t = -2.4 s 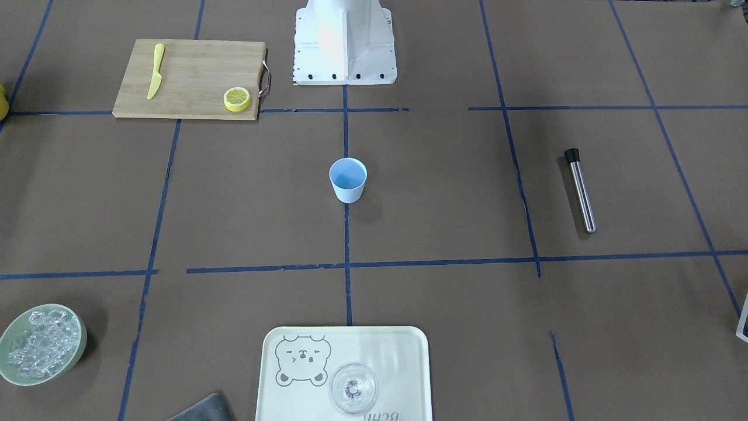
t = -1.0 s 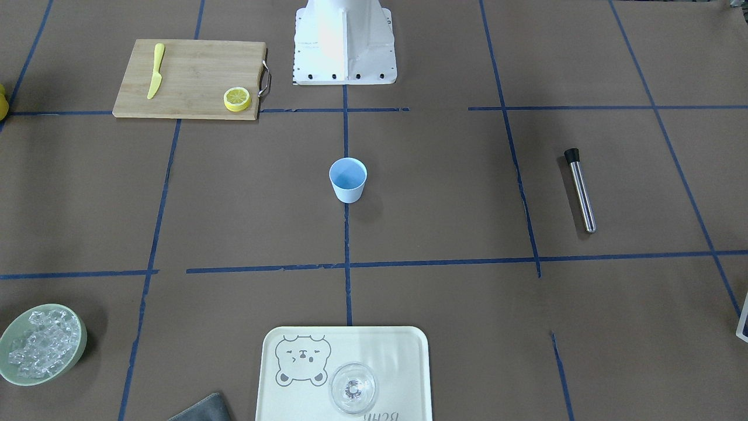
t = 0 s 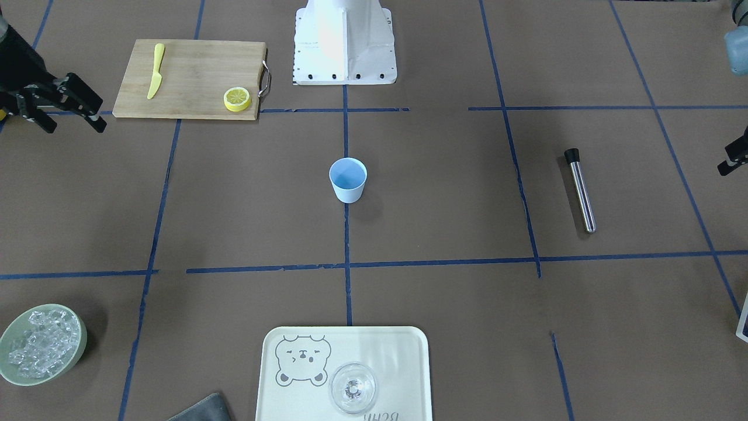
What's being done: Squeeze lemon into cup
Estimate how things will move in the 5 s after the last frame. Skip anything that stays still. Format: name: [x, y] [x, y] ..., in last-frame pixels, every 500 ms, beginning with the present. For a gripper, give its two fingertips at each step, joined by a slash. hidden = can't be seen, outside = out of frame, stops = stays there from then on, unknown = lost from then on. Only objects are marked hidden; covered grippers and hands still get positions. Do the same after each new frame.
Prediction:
robot's left gripper: outside/[723, 171] [742, 183]/[699, 180] [699, 193]/[656, 190] [688, 196]/[646, 193] stops
robot's right gripper: [101, 129]/[54, 130] [192, 103]/[150, 102] [239, 96]/[200, 96] [256, 108]/[218, 106] [255, 107]/[219, 105] [256, 104]/[220, 101] [254, 104]/[222, 102] [250, 104]/[226, 102] [247, 99]/[225, 97] [247, 98]/[221, 96] [255, 97]/[220, 95]

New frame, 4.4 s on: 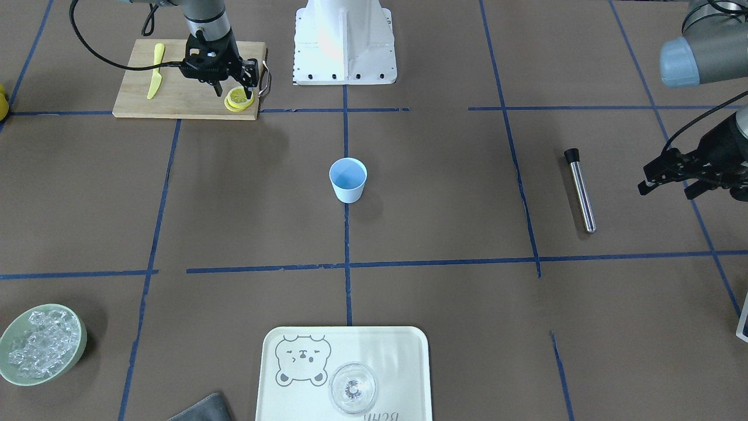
yellow lemon slice: [237, 96] [239, 96] [240, 96] [240, 96] [240, 96] [239, 94] [238, 92] [237, 90] [236, 88] [249, 99] [263, 110]
robot's right gripper: [246, 98]/[221, 96] [254, 98]/[219, 95] [256, 99]/[221, 96] [254, 101]/[219, 98] [254, 101]/[220, 98] [252, 103]/[225, 100] [251, 102]/[228, 100] [246, 99]/[231, 97] [247, 98]/[230, 97] [250, 101]/[233, 100] [262, 116]/[244, 114]

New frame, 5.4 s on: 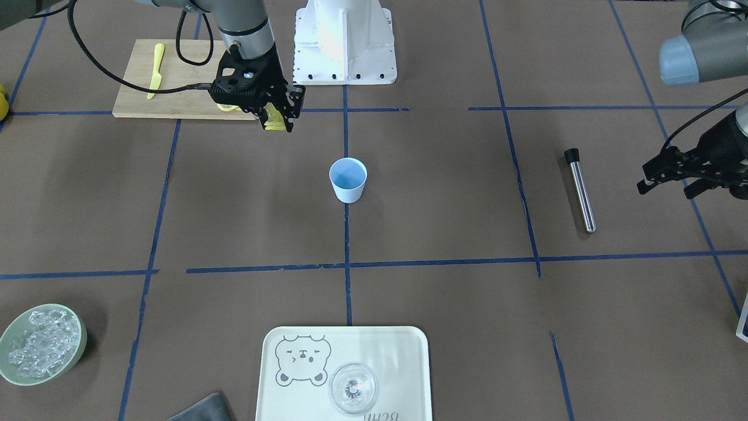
yellow lemon slice: [275, 119] [305, 140] [336, 160] [350, 171] [347, 171] [347, 175] [348, 179] stops
robot's left gripper: [685, 195]/[641, 190] [685, 196]/[642, 191] [685, 196]/[642, 192] [685, 196]/[641, 191] [685, 195]/[641, 191] [684, 197]/[641, 192] [655, 202]/[612, 198] [623, 202]/[584, 201] [608, 199]/[570, 200] [610, 199]/[572, 199] [603, 198]/[566, 198]
robot's right gripper: [289, 130]/[268, 127] [335, 154]/[313, 152] [362, 175]/[340, 173] [361, 173]/[339, 170] [358, 171]/[334, 168] [367, 169]/[325, 162] [333, 162]/[289, 156] [269, 176]/[222, 173] [208, 195]/[156, 195] [197, 198]/[144, 199] [196, 198]/[142, 199]

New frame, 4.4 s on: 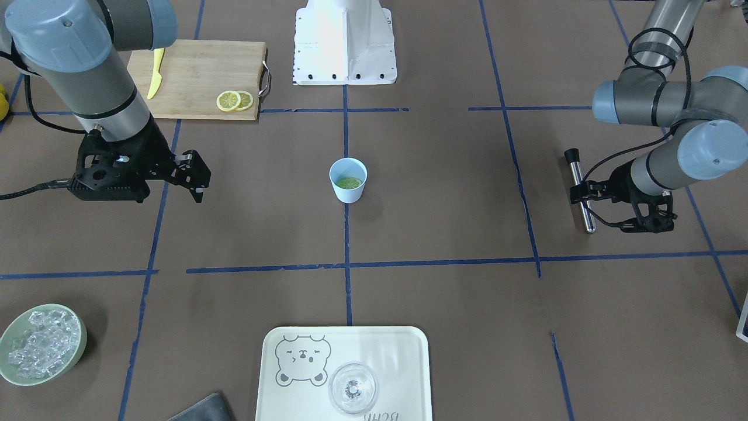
steel muddler with black tip: [581, 191] [581, 191] [581, 191] [581, 191] [580, 189] [580, 188] [592, 189] [623, 205] [657, 223] [618, 211] [572, 196]
robot's left gripper: [610, 199]/[572, 199] [604, 198]/[567, 198] [603, 201]/[567, 201] [601, 205]/[569, 205] [593, 206]/[573, 206] [587, 204]/[576, 204] [597, 203]/[584, 201] [629, 229]/[613, 227] [672, 234]/[651, 232] [650, 226]/[627, 223] [592, 204]/[569, 198]
robot's right gripper: [198, 198]/[144, 199] [196, 198]/[143, 199] [196, 199]/[142, 199] [196, 199]/[142, 199] [196, 199]/[142, 199] [196, 198]/[142, 199] [195, 198]/[141, 198] [152, 199]/[97, 201] [42, 196]/outside outside outside

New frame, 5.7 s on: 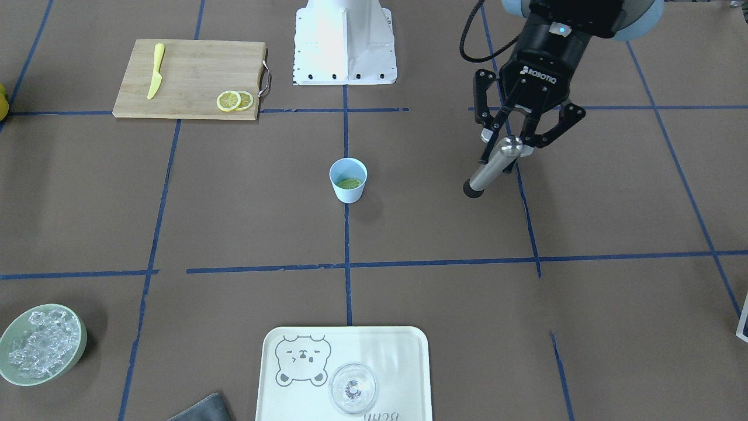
steel muddler with black tip: [492, 167] [445, 148] [398, 129] [371, 123] [363, 131] [354, 139] [354, 148] [353, 156] [353, 160] [352, 159] [361, 156]
robot's left gripper: [507, 175]/[486, 166] [452, 142]/[433, 136] [411, 116]/[394, 111] [382, 127]/[365, 122] [370, 141]/[354, 137] [362, 139]/[346, 135] [360, 150]/[346, 146] [359, 158]/[345, 155] [359, 161]/[345, 158] [358, 160]/[344, 157] [350, 139]/[336, 135]

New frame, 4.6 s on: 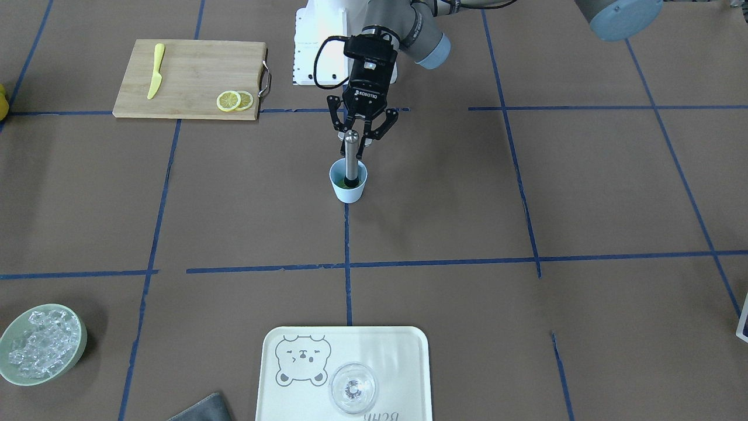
steel muddler with black tip: [352, 159] [363, 155] [373, 151] [384, 148] [416, 141] [449, 133] [486, 132] [535, 157] [561, 168] [574, 177] [565, 183]
robot's left gripper: [357, 159]/[343, 156] [350, 135]/[335, 130] [351, 115]/[335, 109] [389, 147]/[372, 140] [454, 163]/[437, 156] [457, 147]/[442, 140] [490, 144]/[476, 138] [540, 166]/[526, 164] [574, 184]/[560, 184] [588, 194]/[575, 195] [574, 201]/[562, 201]

